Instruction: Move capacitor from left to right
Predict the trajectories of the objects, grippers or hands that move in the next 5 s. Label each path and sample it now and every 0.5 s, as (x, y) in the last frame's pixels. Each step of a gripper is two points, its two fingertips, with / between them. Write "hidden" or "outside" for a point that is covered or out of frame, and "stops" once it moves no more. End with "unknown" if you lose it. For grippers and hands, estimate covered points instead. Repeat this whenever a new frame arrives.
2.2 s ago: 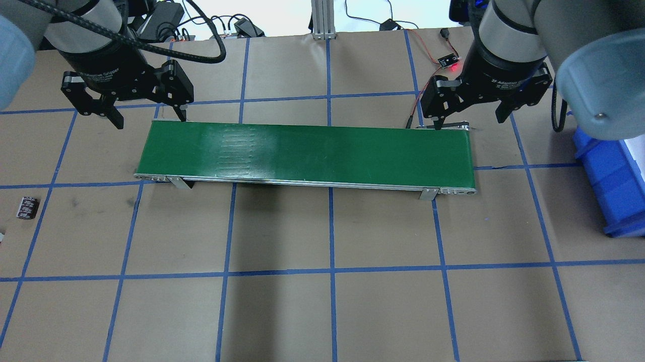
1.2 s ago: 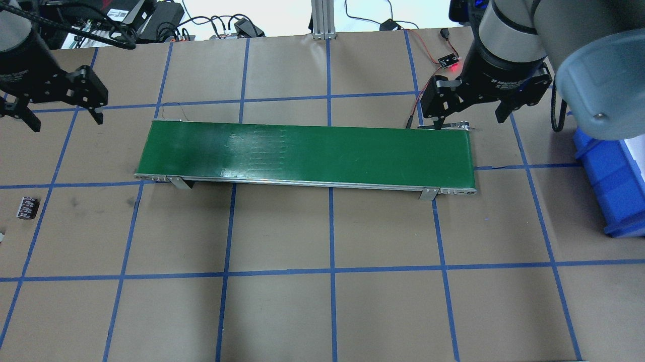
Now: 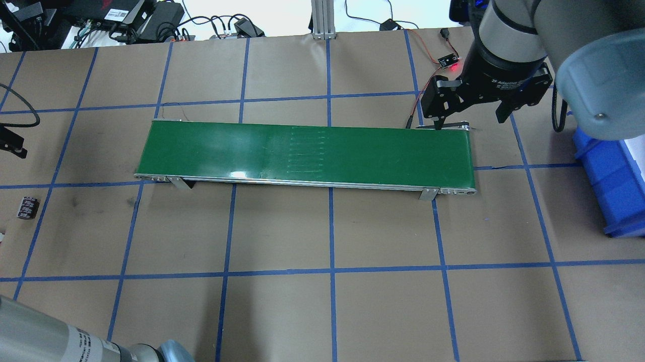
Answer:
small black capacitor: (28, 207) (28, 207) (28, 207) (28, 207) (28, 207) (29, 207) (27, 205) (35, 187) (89, 163) (146, 144) (160, 136)
robot's left gripper: outside/(24, 161) (3, 189)/(38, 188) (5, 201)/(38, 201) (19, 211)/(47, 210) (16, 211)/(39, 210) (24, 212)/(35, 212) (24, 213)/(35, 212) (27, 191)/(38, 191) (94, 156)/(106, 157) (141, 147)/(153, 148) (154, 139)/(166, 140)

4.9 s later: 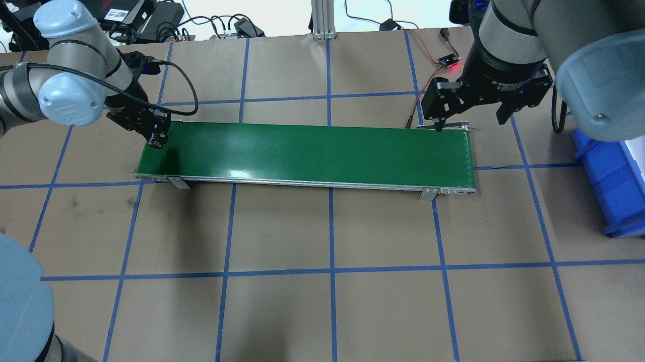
small black capacitor: (158, 137) (169, 135) (186, 146) (204, 145) (220, 145) (235, 146) (251, 146) (270, 147) (288, 148) (304, 148) (322, 149)
robot's left gripper: (152, 141)/(164, 142) (162, 138)/(174, 139) (163, 137)/(180, 138) (155, 125)/(190, 125) (151, 125)/(199, 125) (145, 118)/(197, 117) (162, 89)/(211, 85) (168, 88)/(217, 84) (168, 93)/(216, 89) (166, 97)/(215, 94) (164, 98)/(213, 95)
robot's right gripper: (440, 126)/(497, 119) (440, 126)/(497, 119) (440, 126)/(498, 119) (440, 126)/(498, 119) (440, 125)/(497, 119) (427, 139)/(476, 133) (410, 142)/(453, 138) (399, 139)/(437, 141) (402, 141)/(438, 148) (401, 145)/(436, 152) (399, 149)/(434, 154)

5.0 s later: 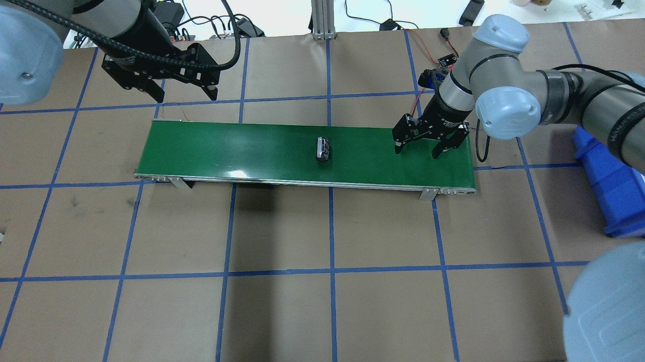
small black capacitor: (322, 149) (341, 150) (359, 150) (377, 151) (395, 151) (413, 151) (483, 134) (584, 107) hidden hidden hidden
robot's right gripper: (399, 149)/(434, 154) (399, 150)/(433, 154) (398, 145)/(433, 150) (393, 143)/(428, 148) (389, 144)/(422, 150) (406, 149)/(421, 150) (443, 121)/(456, 120) (569, 100)/(582, 95) outside outside (628, 129)/outside

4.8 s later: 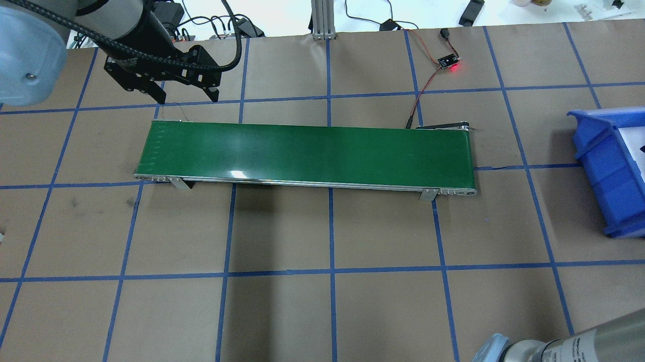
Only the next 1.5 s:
robot's right gripper: outside (601, 127)/(639, 107) (512, 120)/(566, 111) (430, 132)/(488, 132)

